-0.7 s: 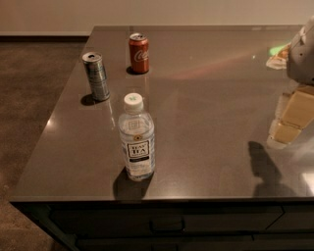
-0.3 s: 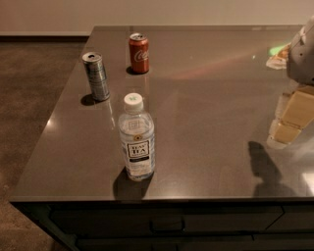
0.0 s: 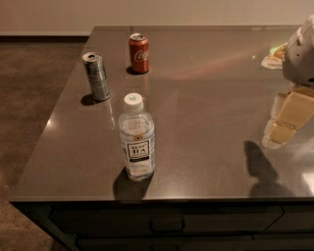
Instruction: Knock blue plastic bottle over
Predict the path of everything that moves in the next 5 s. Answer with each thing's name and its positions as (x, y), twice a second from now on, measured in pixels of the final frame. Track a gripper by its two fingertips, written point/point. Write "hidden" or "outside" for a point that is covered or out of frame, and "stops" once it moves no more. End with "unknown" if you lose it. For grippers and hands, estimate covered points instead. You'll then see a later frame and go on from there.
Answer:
clear plastic tea bottle: (138, 140) (138, 140) (138, 140) (138, 140) (138, 140) (138, 140) (137, 139) (138, 134) (148, 118) (161, 104) (170, 106)
robot gripper: (268, 145)/(262, 64) (244, 152)/(240, 73) (216, 160)/(215, 83) (185, 167)/(189, 91) (163, 174)/(171, 97) (141, 178)/(154, 102) (125, 162)/(139, 110) (119, 144)/(131, 114) (132, 129)/(142, 100) (147, 118)/(154, 89) (157, 122)/(162, 94)

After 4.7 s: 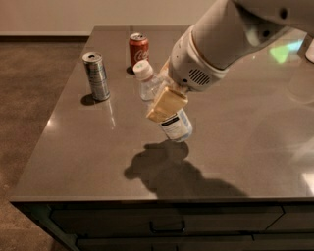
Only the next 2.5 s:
clear plastic tea bottle: (164, 103) (173, 108) (181, 112) (187, 117) (186, 121) (186, 130)
robot gripper: (149, 118)/(156, 90) (160, 124)/(165, 96) (171, 129)/(174, 101) (179, 135)/(180, 107) (179, 140)/(180, 112) (182, 156)/(181, 103)

